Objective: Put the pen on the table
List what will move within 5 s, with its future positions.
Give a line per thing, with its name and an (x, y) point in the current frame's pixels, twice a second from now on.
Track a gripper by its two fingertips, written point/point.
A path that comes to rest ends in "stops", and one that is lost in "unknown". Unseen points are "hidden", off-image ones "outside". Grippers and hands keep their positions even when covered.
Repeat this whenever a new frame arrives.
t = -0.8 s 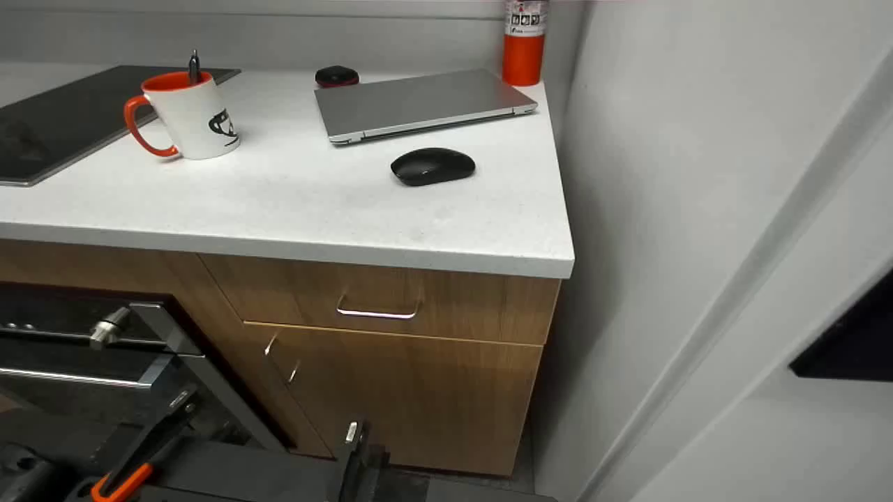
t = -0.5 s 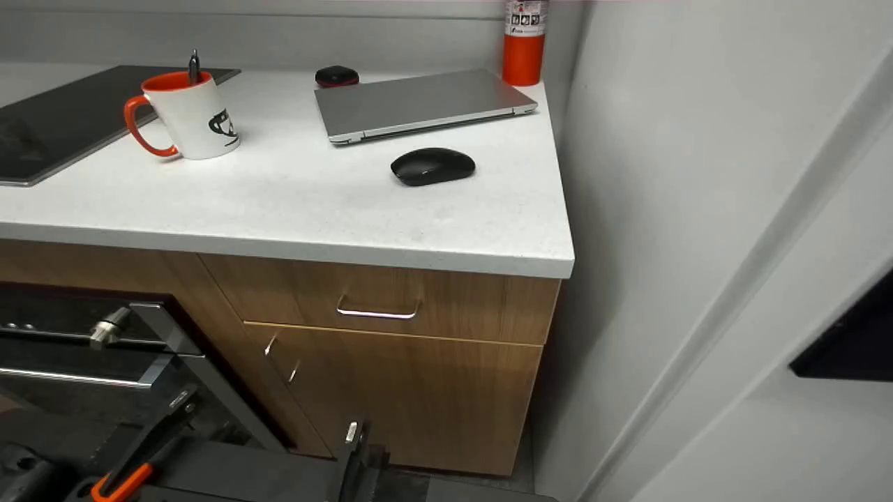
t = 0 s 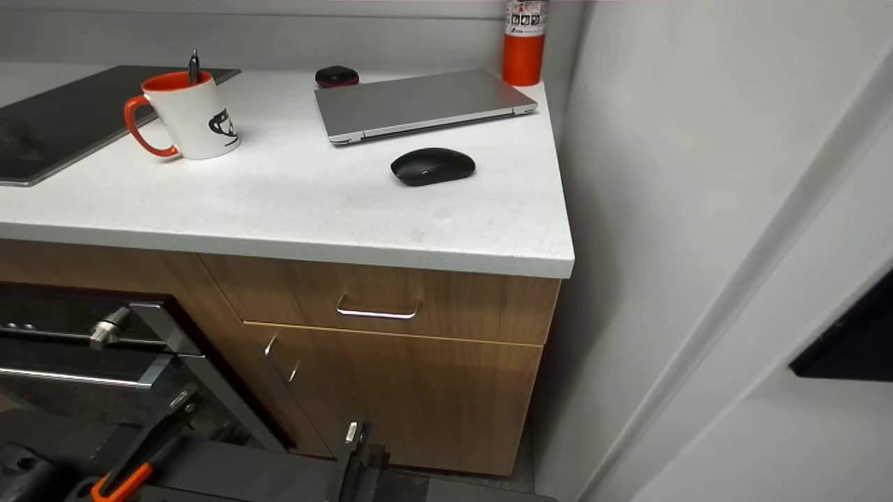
black pen: (194, 102) (194, 102) (194, 102) (194, 102) (194, 102) (194, 102) (193, 102) (193, 102) (190, 93) (181, 58) (171, 24)
black robot gripper: outside outside outside outside outside (96, 18)/(182, 27) (127, 33)/(189, 40) (159, 49)/(196, 53) (183, 60)/(201, 63) outside outside

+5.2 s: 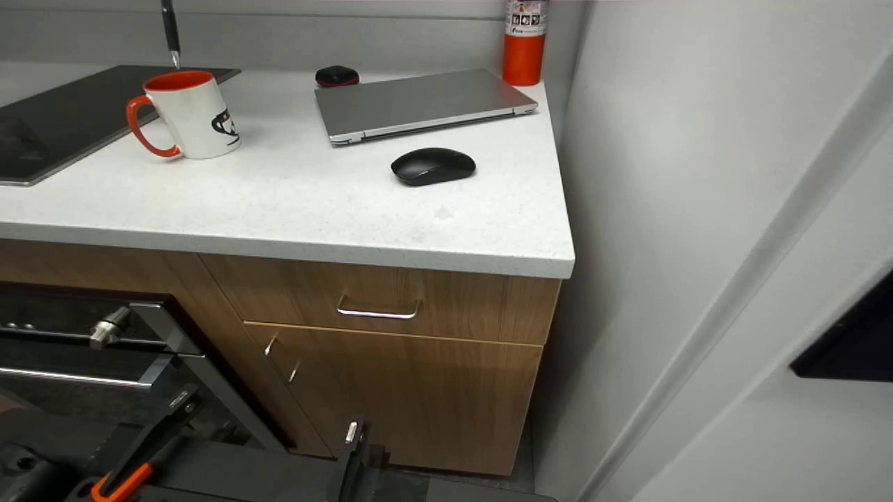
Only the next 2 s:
black pen: (167, 10) (224, 91) (250, 146) (254, 169) (254, 176)
black robot gripper: outside (246, 77)/(255, 79) (259, 106)/(268, 107) (258, 116)/(289, 120) (250, 109)/(301, 116)

